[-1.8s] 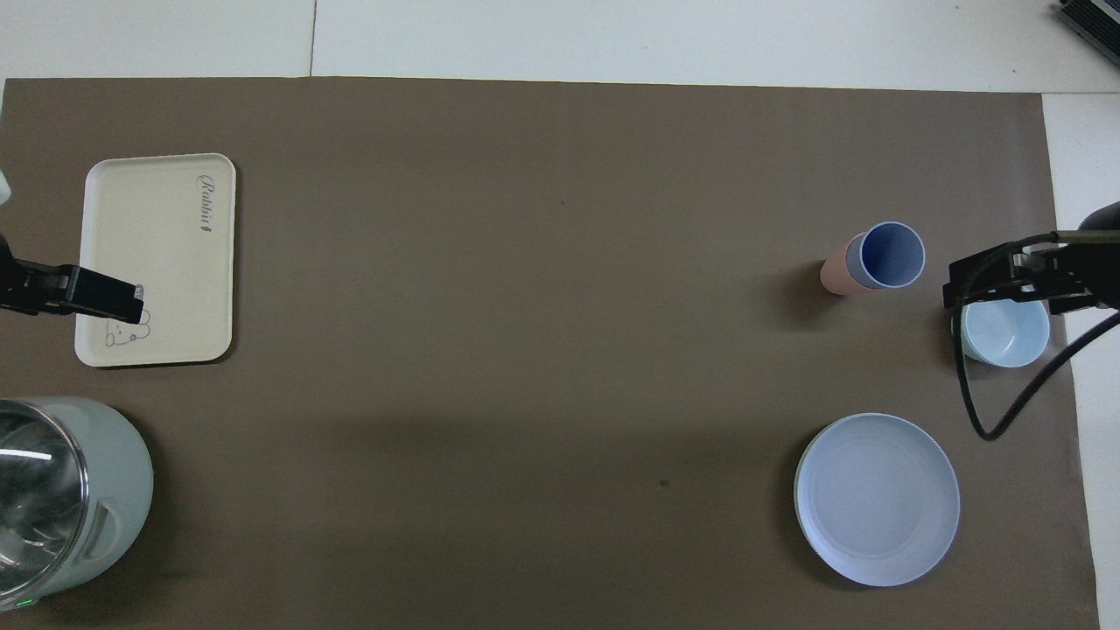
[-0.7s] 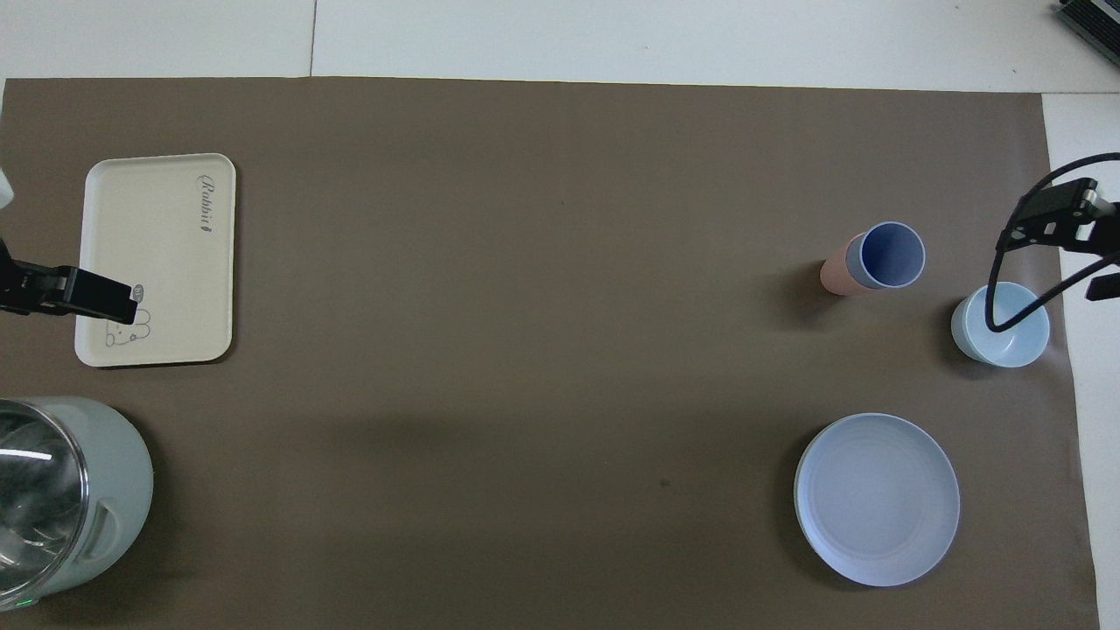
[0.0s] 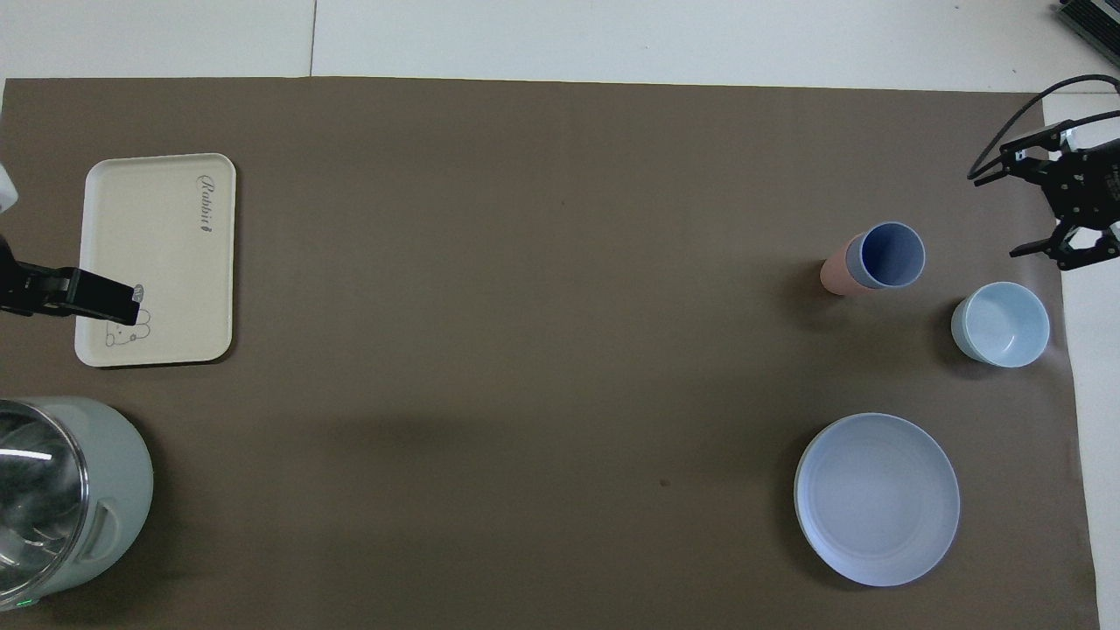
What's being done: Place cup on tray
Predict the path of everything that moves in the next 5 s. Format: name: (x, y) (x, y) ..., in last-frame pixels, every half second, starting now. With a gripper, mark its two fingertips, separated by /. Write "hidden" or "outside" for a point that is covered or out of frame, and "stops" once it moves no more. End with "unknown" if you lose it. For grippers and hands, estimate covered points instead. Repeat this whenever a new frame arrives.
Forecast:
blue cup: (877, 259) (877, 259) (877, 259) (873, 266) (841, 272) (740, 275) (588, 272) (545, 275) stops
pink cup: (859, 266) (859, 266) (859, 266) (856, 272) (822, 276) (728, 280) (586, 275) (545, 278) stops
robot's left gripper: (127, 312)/(30, 305) (132, 317)/(35, 310) (133, 319)/(36, 311) (133, 319)/(37, 311) (136, 319)/(39, 311) (157, 309)/(62, 308) (313, 291)/(221, 311) (479, 277)/(403, 320) (530, 290)/(465, 331) (547, 279)/(493, 317) (519, 286)/(513, 290)
robot's right gripper: (1015, 248)/(982, 183) (941, 258)/(918, 200) (884, 282)/(863, 227) (865, 296)/(845, 242) (831, 300)/(813, 254) (732, 305)/(711, 256) (595, 312)/(585, 256) (558, 317)/(552, 258) stops

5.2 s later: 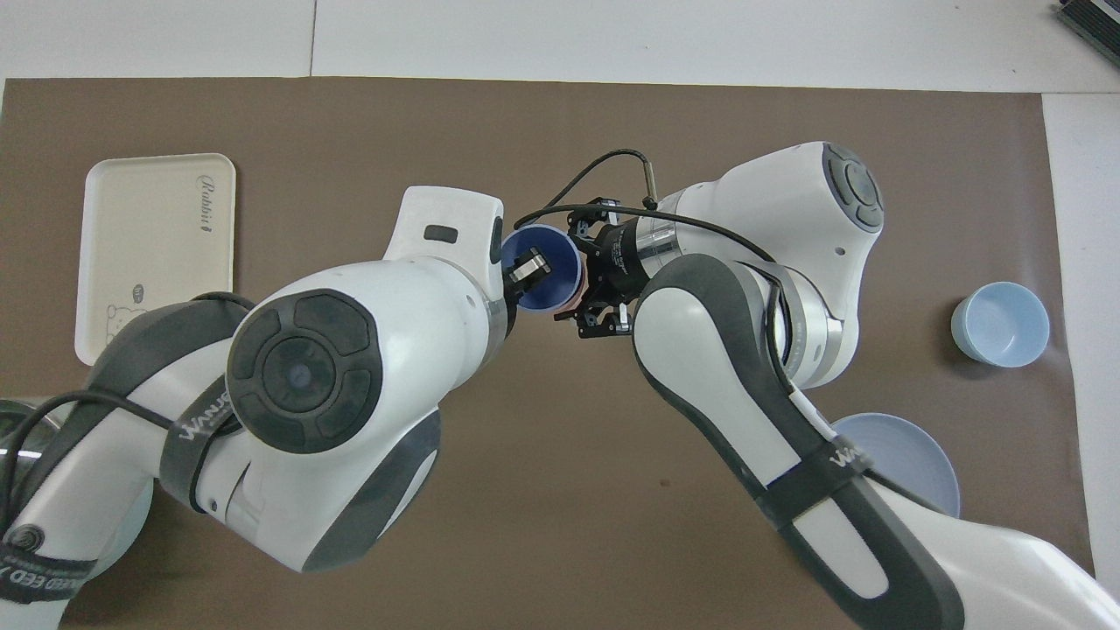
blue cup: (539, 270) (453, 231) (259, 210) (111, 244) (137, 266) stops
pink cup: (548, 275) (619, 252) (741, 243) (845, 254) stops
robot's left gripper: (513, 286)/(510, 288) (467, 267)/(463, 270) (183, 204)/(179, 207) (57, 253)/(54, 255) (100, 271)/(96, 272) (92, 232)/(41, 244) (140, 286)/(58, 269) (238, 314)/(156, 295) (150, 309)/(48, 290) (137, 312)/(39, 300) (134, 309)/(34, 296)
robot's right gripper: (560, 312)/(555, 253) (600, 292)/(598, 234) (732, 274)/(735, 221) (832, 286)/(845, 239) (831, 284)/(847, 234) (854, 297)/(863, 236) (897, 282)/(892, 223) (923, 262)/(912, 208) (984, 271)/(945, 225) (934, 309)/(871, 282) (905, 332)/(829, 320)

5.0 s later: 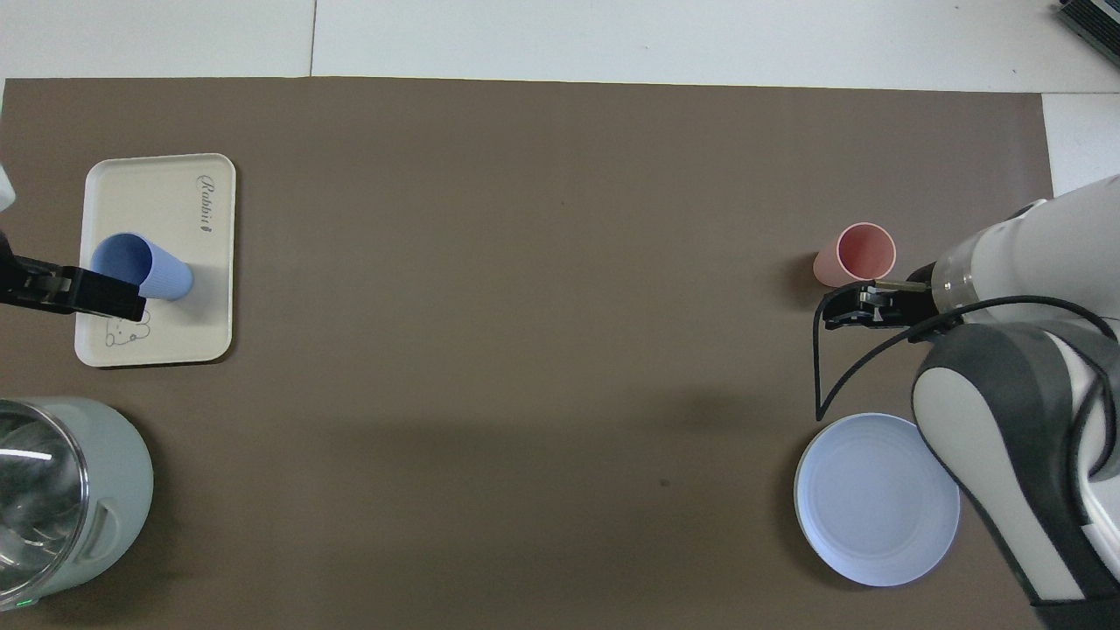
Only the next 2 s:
robot's right gripper: (906, 332)/(830, 320) (991, 312)/(899, 297) (1050, 311)/(948, 294) (1036, 315)/(937, 298) (1024, 309)/(929, 291)

